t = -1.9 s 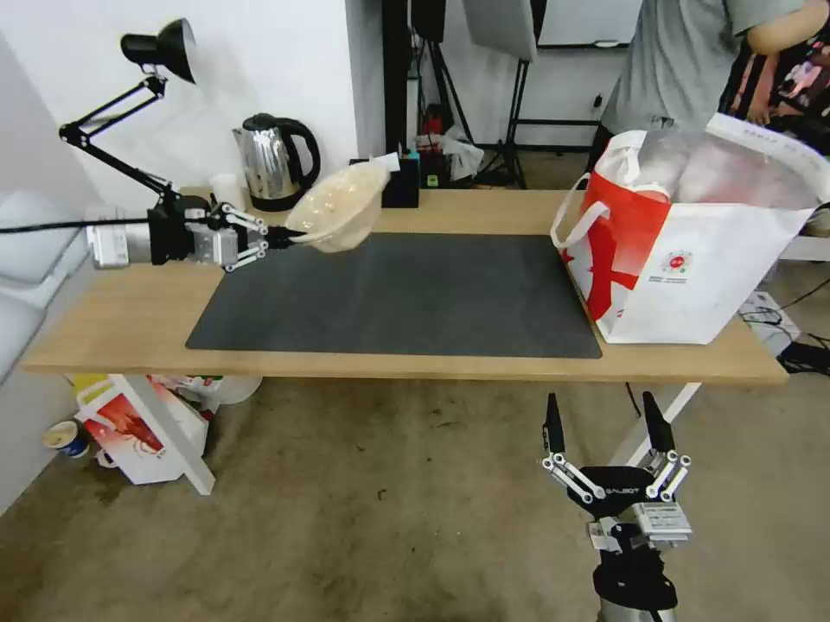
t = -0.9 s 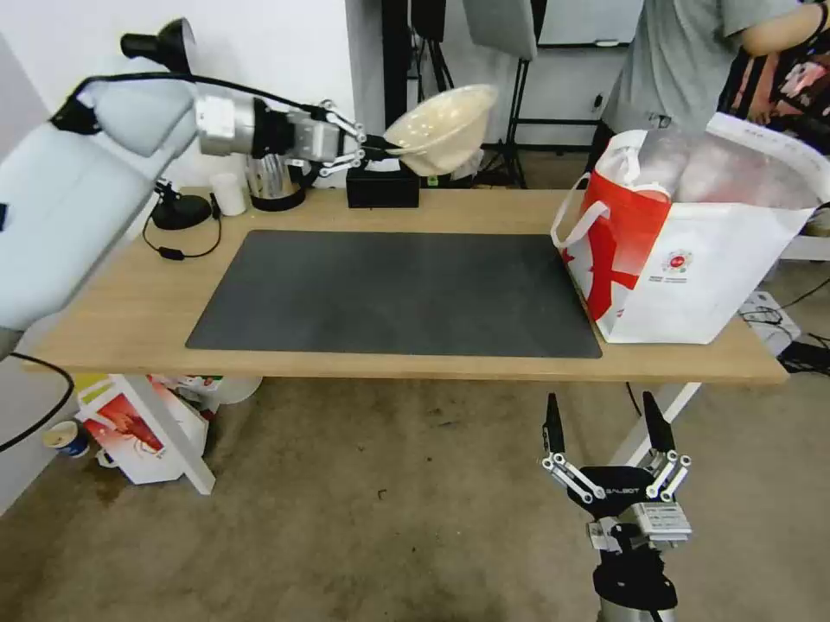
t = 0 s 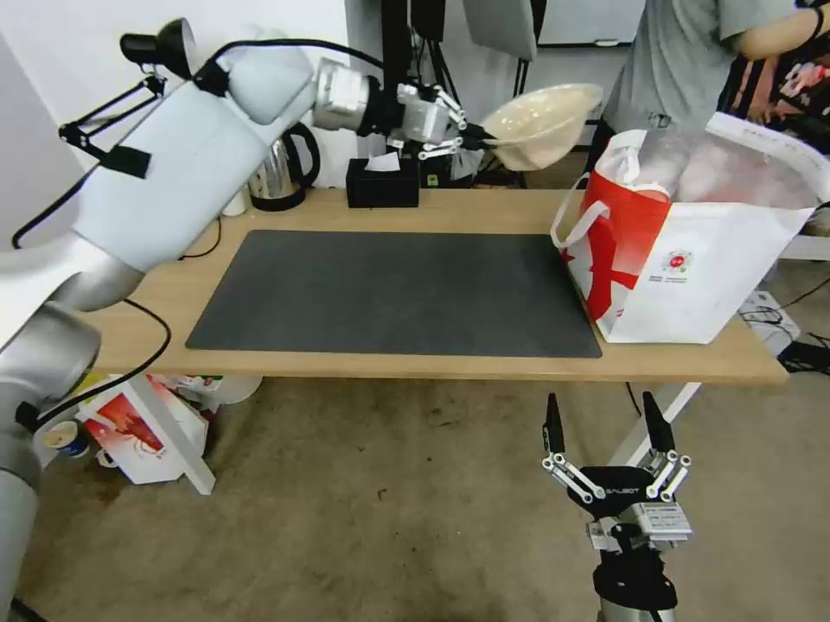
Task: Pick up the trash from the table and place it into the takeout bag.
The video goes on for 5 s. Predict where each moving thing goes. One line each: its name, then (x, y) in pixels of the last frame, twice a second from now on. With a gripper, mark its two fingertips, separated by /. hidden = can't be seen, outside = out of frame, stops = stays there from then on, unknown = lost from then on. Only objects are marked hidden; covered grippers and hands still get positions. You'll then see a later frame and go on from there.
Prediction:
beige plastic bowl: (539, 126) (602, 106) (650, 118) (698, 129) (708, 142) (694, 155) hidden hidden hidden hidden hidden
robot's left gripper: (493, 144)/(493, 144) (550, 122)/(550, 123) (598, 129)/(598, 129) (654, 140)/(654, 140) (651, 155)/(651, 156) (641, 168)/(641, 168) (650, 146)/(629, 183) (641, 115)/(603, 189) (568, 85)/(549, 164) (521, 84)/(521, 163) (483, 40)/(507, 120)

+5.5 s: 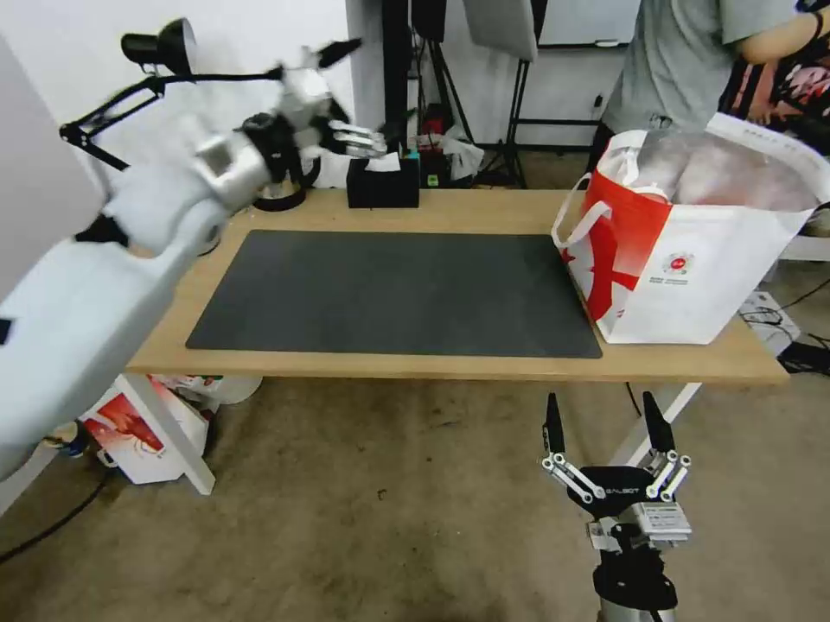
robot's left gripper: (368, 45)/(419, 111) (306, 59)/(368, 122) (246, 99)/(319, 148) (185, 125)/(273, 162) (127, 193)/(221, 208) (155, 256)/(239, 266) (139, 295)/(227, 300) (142, 327)/(229, 330) (145, 342)/(233, 348) (151, 363)/(237, 370) (150, 370)/(236, 377)

